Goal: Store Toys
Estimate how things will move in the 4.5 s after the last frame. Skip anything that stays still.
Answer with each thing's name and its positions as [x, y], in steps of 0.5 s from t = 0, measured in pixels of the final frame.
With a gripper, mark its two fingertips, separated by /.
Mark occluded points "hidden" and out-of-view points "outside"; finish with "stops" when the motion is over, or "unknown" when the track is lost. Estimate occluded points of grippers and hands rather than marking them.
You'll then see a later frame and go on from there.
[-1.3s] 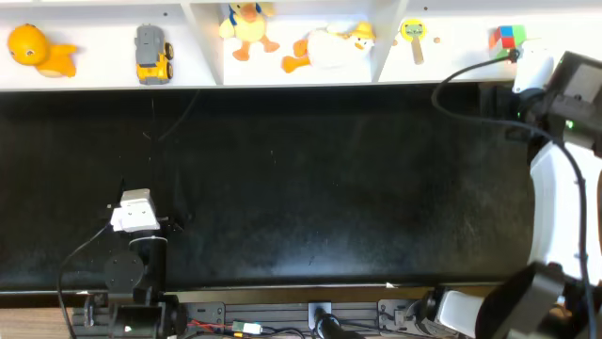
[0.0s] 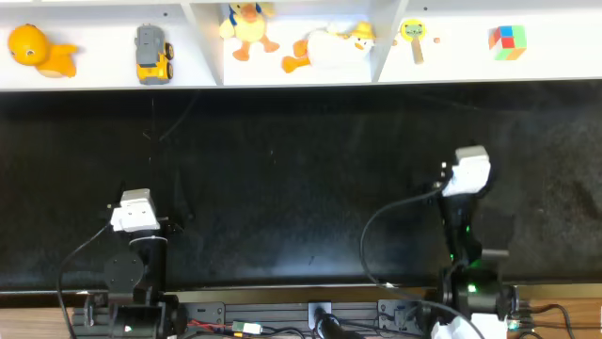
robot's right gripper: [413, 147]/[466, 138] [408, 168]/[458, 162] [411, 170]/[457, 170] [413, 169]/[461, 168] stops

